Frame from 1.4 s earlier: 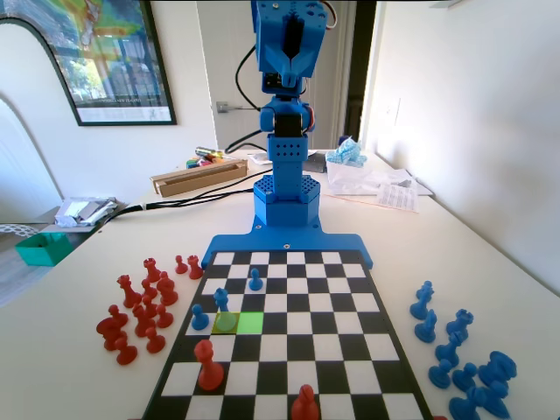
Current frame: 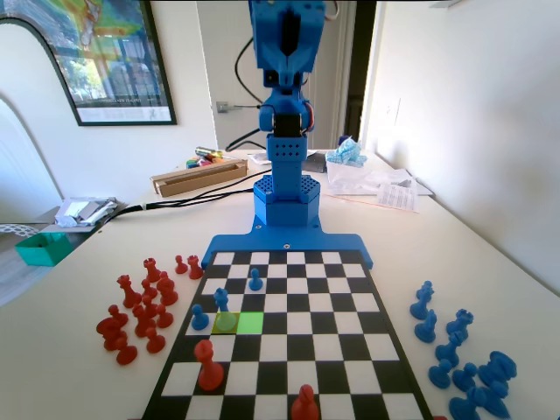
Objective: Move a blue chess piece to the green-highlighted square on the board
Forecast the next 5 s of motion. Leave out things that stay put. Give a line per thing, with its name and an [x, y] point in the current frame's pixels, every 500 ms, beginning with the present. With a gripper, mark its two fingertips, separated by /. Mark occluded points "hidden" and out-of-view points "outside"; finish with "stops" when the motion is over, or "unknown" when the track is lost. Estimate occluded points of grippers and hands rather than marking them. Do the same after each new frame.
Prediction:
blue chess piece: [224, 311] [224, 311] [224, 311] [224, 311] [224, 311] [224, 311] [224, 311] [224, 311] [225, 310] [235, 308] [247, 307]
gripper: [278, 106]/[278, 106] [231, 146]/[234, 146] [186, 243]/[200, 248] [185, 293]/[202, 302] [212, 313]/[231, 321] [223, 320]/[241, 328] [214, 333]/[233, 342] [212, 336]/[227, 343] [215, 332]/[219, 334] [231, 318]/[235, 320] [244, 323]/[248, 325]

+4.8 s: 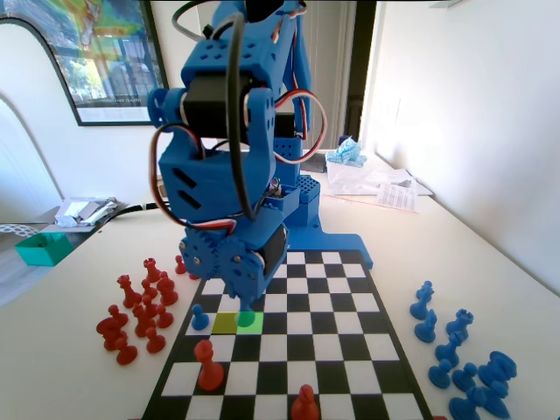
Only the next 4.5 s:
gripper: [239, 321]/[243, 323] [248, 321]/[252, 323] [247, 321]/[255, 324] [235, 326]/[254, 335] [239, 228]/[262, 231] [260, 77]/[267, 77] [277, 106]/[277, 106] stops

